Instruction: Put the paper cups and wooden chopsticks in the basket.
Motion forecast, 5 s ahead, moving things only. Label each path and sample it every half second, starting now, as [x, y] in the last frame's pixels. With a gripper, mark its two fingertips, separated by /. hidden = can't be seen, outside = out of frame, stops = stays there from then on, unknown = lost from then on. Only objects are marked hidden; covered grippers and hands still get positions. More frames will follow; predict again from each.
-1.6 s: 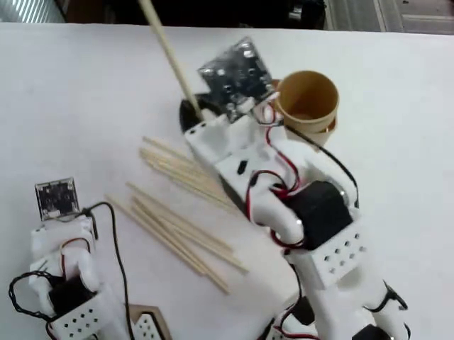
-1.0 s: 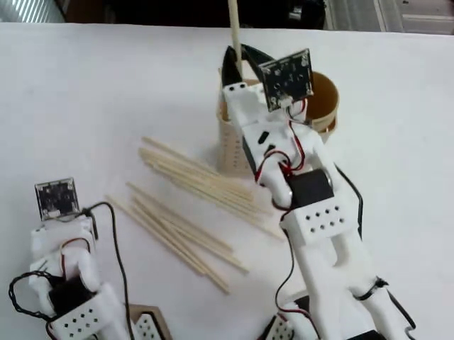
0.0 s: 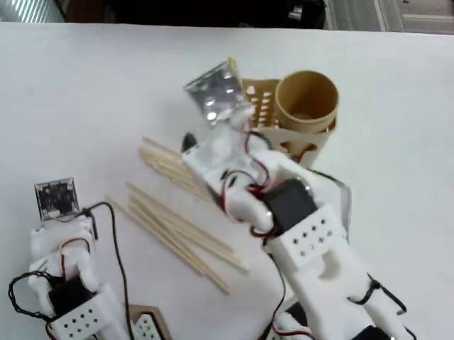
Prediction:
wooden chopstick: [191, 234] [191, 234] [191, 234] [185, 225] [192, 206] [205, 156] [216, 87] [240, 60] [238, 69] [236, 124] [236, 124]
wooden chopstick: [175, 232] [175, 232] [175, 232] [177, 229] [186, 230] [191, 233] stops
right gripper: [189, 133]/[215, 120] [179, 172]/[201, 156] [169, 210]/[187, 192] [170, 221]/[180, 210] [182, 207]/[189, 200] [197, 161]/[205, 156] [212, 97]/[223, 94] [234, 67]/[245, 66] [236, 81]/[245, 79] [229, 112]/[260, 98] [245, 170]/[253, 169]

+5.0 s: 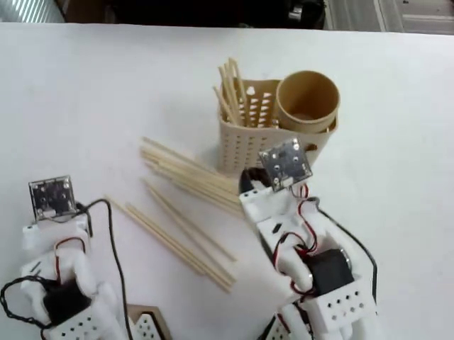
wooden chopstick: [155, 234] [155, 234] [155, 234] [155, 234] [156, 234] [156, 229] [150, 202] [143, 175] [135, 135] [156, 92] [193, 50]
wooden chopstick: [179, 248] [179, 248] [179, 248] [179, 247] [180, 246] [178, 238] [167, 207] [157, 175] [148, 125] [165, 72] [198, 30]
wooden chopstick: [179, 244] [179, 244] [179, 244] [180, 244] [180, 243] [179, 236] [169, 208] [159, 180] [149, 132] [175, 155] [196, 185]
wooden chopstick: [191, 233] [191, 233] [191, 233] [190, 234] [188, 236] [187, 236] [190, 230] [194, 224] [196, 222] stops
left gripper: [58, 204]/[69, 203] [97, 206]/[103, 217] [137, 207]/[137, 231] [163, 213]/[160, 241] [171, 224]/[166, 246] [175, 227]/[169, 244] [164, 198]/[161, 212] [152, 170]/[153, 180] [141, 127]/[145, 133] [161, 73]/[171, 78] [199, 21]/[212, 23]
right gripper: [245, 170]/[253, 169] [266, 165]/[274, 163] [286, 160]/[294, 158] [300, 157]/[307, 155] [302, 156]/[310, 154] [305, 156]/[312, 154] [308, 156]/[315, 154] stops

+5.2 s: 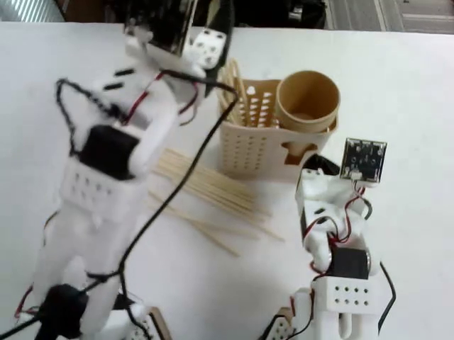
wooden chopstick: [207, 32] [232, 59] [253, 96] [261, 129] [261, 129] [261, 129] [261, 129] [261, 129] [261, 129] [261, 129] hidden
wooden chopstick: [212, 14] [235, 37] [255, 57] [258, 119] [258, 119] [258, 119] [258, 119] [258, 119] [258, 119] [258, 119] hidden
wooden chopstick: [189, 220] [189, 220] [189, 220] [189, 220] [189, 220] [189, 220] hidden hidden hidden [183, 113] [224, 45]
wooden chopstick: [196, 222] [196, 222] [196, 222] [196, 222] [196, 222] [196, 222] hidden hidden hidden [189, 123] [227, 51]
left gripper: [214, 1]/[227, 0] [232, 35]/[245, 37] [243, 67]/[263, 74] [187, 89]/[220, 105] [75, 152]/[112, 156] [70, 184]/[100, 183] [64, 187]/[94, 184] [59, 189]/[88, 185] stops
right gripper: [310, 157]/[317, 154] [310, 157]/[317, 154] [309, 157]/[316, 154] [309, 157]/[316, 154] [266, 161]/[275, 159] [198, 205]/[215, 188] [189, 212]/[201, 199] [179, 218]/[187, 210] [179, 176]/[187, 169] [180, 121]/[190, 115] [217, 40]/[228, 36]

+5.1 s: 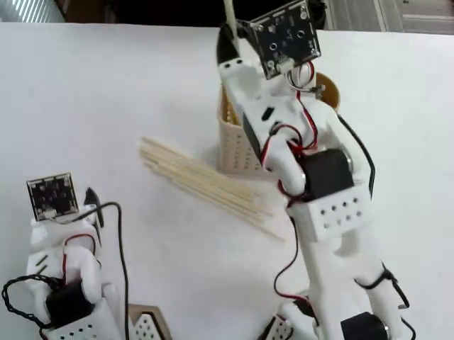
wooden chopstick: [196, 184] [196, 184] [196, 184] [196, 184] [196, 184] [196, 184] [196, 184] [191, 197] [184, 235] stops
wooden chopstick: [233, 32] [236, 71] [233, 103] [227, 103] stops
wooden chopstick: [235, 37] [238, 75] [241, 106] [243, 106] stops
wooden chopstick: [198, 166] [198, 166] [198, 166] [198, 167] [198, 168] [198, 169] [198, 170] [194, 191] [190, 225] stops
wooden chopstick: [228, 210] [228, 210] [228, 210] [228, 210] [228, 210] [228, 210] [228, 210] [226, 212] [227, 234] stops
wooden chopstick: [206, 193] [206, 193] [206, 193] [206, 193] [206, 193] [206, 193] [206, 193] [201, 203] [192, 245] stops
wooden chopstick: [214, 189] [214, 189] [214, 189] [214, 189] [214, 189] [214, 189] [214, 189] [210, 200] [207, 228] stops
wooden chopstick: [201, 188] [201, 188] [201, 188] [201, 188] [201, 188] [201, 188] [201, 188] [198, 201] [197, 254] stops
wooden chopstick: [197, 176] [197, 176] [197, 176] [197, 176] [197, 176] [197, 176] [197, 177] [193, 195] [189, 244] stops
left gripper: [60, 190]/[89, 187] [60, 190]/[89, 187] [64, 186]/[93, 184] [67, 182]/[97, 181] [62, 189]/[91, 186] [56, 195]/[86, 191] stops
right gripper: [224, 23]/[236, 20] [237, 61]/[255, 56] [246, 114]/[274, 105] [237, 170]/[262, 159] [209, 174]/[230, 160] [181, 178]/[198, 161] [188, 175]/[203, 159] [180, 189]/[197, 175] [175, 220]/[190, 203] [193, 231]/[205, 212] [184, 244]/[194, 223]

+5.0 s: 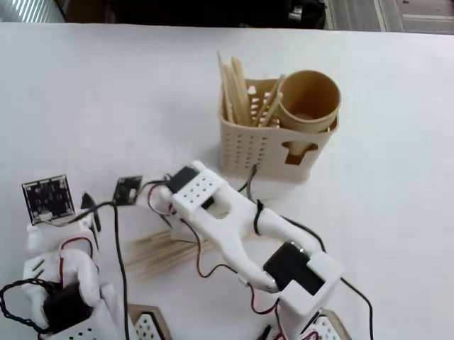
stacked brown paper cups: [309, 108] [309, 108] [309, 108] [309, 108] [309, 108] [309, 108] [309, 108] [309, 108] [316, 105] stops
wooden chopstick: [241, 107] [241, 107] [241, 107] [241, 107] [241, 107] [241, 107] [241, 107] [241, 107] [246, 111] stops
wooden chopstick: [238, 115] [238, 115] [238, 115] [238, 115] [238, 115] [238, 115] [238, 115] [238, 115] [244, 117] stops
wooden chopstick: [262, 127] [262, 127] [262, 127] [262, 127] [262, 127] hidden hidden [264, 127] [279, 136] [282, 138] [282, 138]
wooden chopstick: [260, 115] [260, 115] [260, 115] [260, 115] [260, 115] hidden hidden [260, 115] [268, 116] stops
wooden chopstick: [184, 237] [185, 230] [188, 206] [188, 164] [189, 92] [250, 47] [241, 106] [233, 119] [240, 124] [242, 126] [243, 127]
wooden chopstick: [228, 101] [228, 101] [228, 101] [228, 101] [228, 101] [228, 101] [228, 101] [228, 101] [235, 108] [238, 110] [238, 112]
wooden chopstick: [245, 106] [245, 106] [245, 106] [245, 106] [245, 106] [245, 106] [245, 106] [245, 106] [250, 111] [252, 113] [252, 114]
wooden chopstick: [190, 226] [189, 227] [191, 208] [190, 167] [192, 98] [253, 51] [254, 105] [254, 105] [252, 110] stops
wooden chopstick: [192, 245] [192, 245] [194, 265] [196, 290] stops
left gripper: [55, 196]/[84, 192] [55, 196]/[84, 192] [55, 196]/[84, 192] [55, 196]/[84, 192] [55, 196]/[84, 192] [56, 196]/[85, 192] [57, 195]/[86, 191] [72, 171]/[105, 171] [133, 179]/[156, 200] [157, 195]/[175, 219] [171, 213]/[185, 236]
right gripper: [184, 244]/[194, 223] [183, 237]/[189, 225] [187, 212]/[191, 205] [188, 169]/[194, 162] [186, 92]/[197, 86] [243, 30]/[260, 25] [245, 66]/[277, 55] [273, 120]/[303, 113] [316, 142]/[334, 140] [330, 146]/[343, 144] [336, 145]/[346, 143]

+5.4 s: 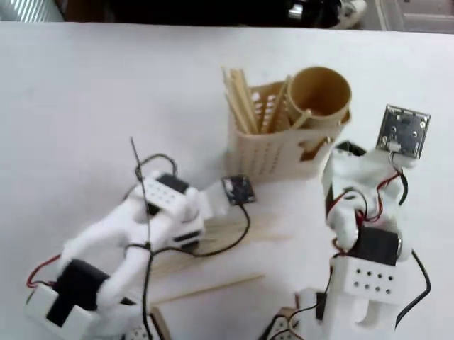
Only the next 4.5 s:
wooden chopstick: [227, 236] [227, 236] [227, 236] [226, 237] [216, 232] stops
wooden chopstick: [213, 225] [214, 225] [215, 226] [216, 231] [211, 231] [202, 230] stops
wooden chopstick: [199, 256] [199, 256] [199, 252] [199, 247] [194, 239] [182, 207] [189, 157] [231, 67] [271, 21] [282, 46]
wooden chopstick: [194, 248] [194, 248] [194, 247] [195, 244] [192, 237] [180, 205] [187, 155] [228, 66] [269, 20] [279, 45]
left gripper: [182, 227]/[193, 249] [186, 215]/[199, 237] [200, 223]/[212, 245] [207, 231]/[216, 248] [207, 230]/[211, 237] [189, 198]/[194, 204] [192, 147]/[198, 154] [228, 55]/[240, 61] [271, 7]/[282, 11] [279, 40]/[289, 43]
right gripper: [340, 144]/[348, 142] [342, 144]/[350, 142] [350, 145]/[358, 143] [353, 145]/[360, 143] [353, 145]/[360, 143] [362, 148]/[370, 146] stops

